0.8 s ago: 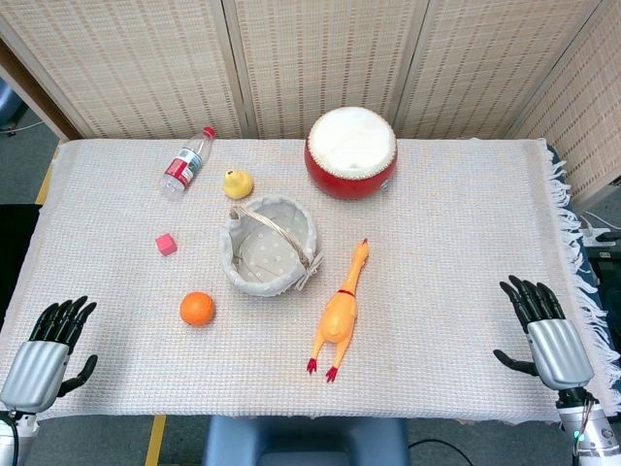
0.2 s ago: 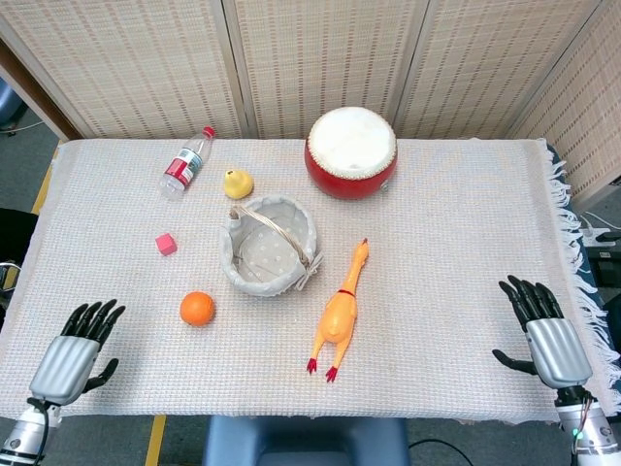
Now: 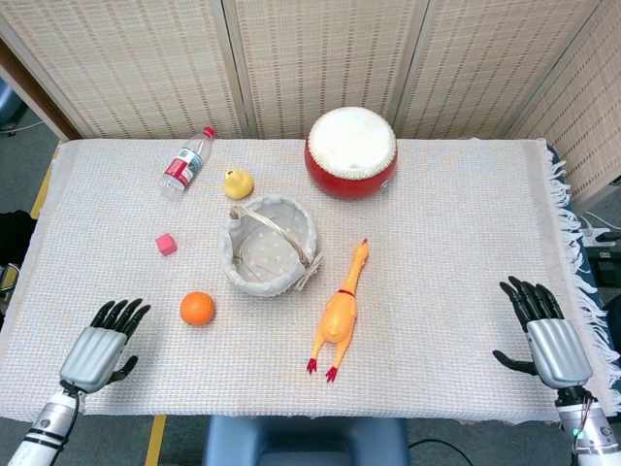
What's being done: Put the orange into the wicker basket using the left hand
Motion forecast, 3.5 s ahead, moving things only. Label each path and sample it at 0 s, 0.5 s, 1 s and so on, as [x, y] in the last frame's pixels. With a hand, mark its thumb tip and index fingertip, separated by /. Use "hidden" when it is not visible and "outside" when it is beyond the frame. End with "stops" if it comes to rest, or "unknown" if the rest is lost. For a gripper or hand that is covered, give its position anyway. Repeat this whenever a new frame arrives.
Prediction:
orange: [197, 309] [197, 309] [197, 309] [193, 303] [207, 278] [231, 258] [245, 255] [262, 246]
left robot hand: [135, 357]/[149, 307] [179, 345]/[200, 299] [202, 330]/[222, 287] [195, 321]/[208, 284] [209, 297]/[219, 259] [234, 278]/[242, 238] [245, 272]/[253, 226] [209, 276]/[214, 225]
right robot hand: [494, 352]/[501, 283] [495, 352]/[504, 283] [497, 351]/[506, 282] [498, 351]/[507, 282] [497, 351]/[507, 282] [499, 350]/[511, 281] stops

